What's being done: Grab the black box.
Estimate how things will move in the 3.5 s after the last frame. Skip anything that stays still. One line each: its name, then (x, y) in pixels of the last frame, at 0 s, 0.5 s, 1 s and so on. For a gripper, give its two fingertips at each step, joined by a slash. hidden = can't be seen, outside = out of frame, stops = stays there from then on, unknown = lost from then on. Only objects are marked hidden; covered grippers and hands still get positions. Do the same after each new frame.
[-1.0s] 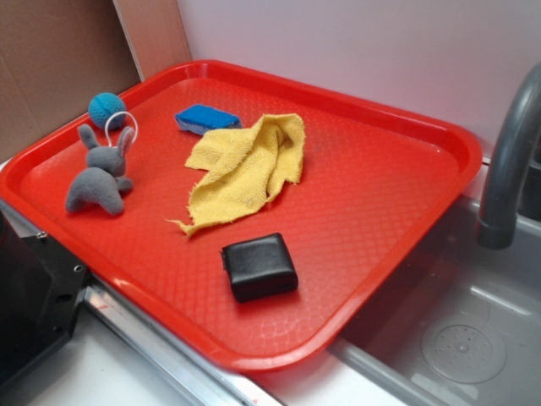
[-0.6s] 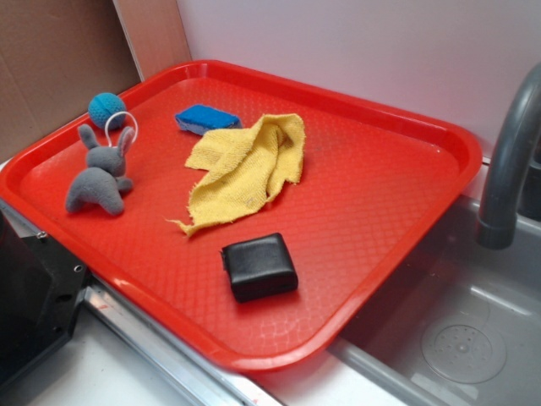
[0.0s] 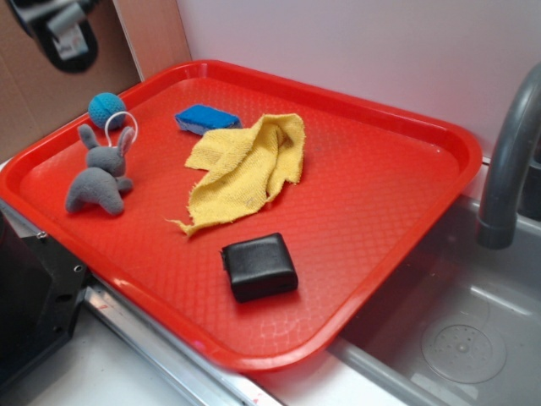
black leather box: (260, 267) (260, 267) (260, 268) (260, 269) (262, 270) (259, 252) (230, 152) (159, 27)
robot's right gripper: (65, 38)/(92, 58) (162, 119)/(180, 152) (236, 187)/(256, 230) (260, 223)/(280, 274) (274, 256)/(290, 310) (276, 254)/(294, 304) (228, 147)/(263, 177) (138, 22)/(181, 21)

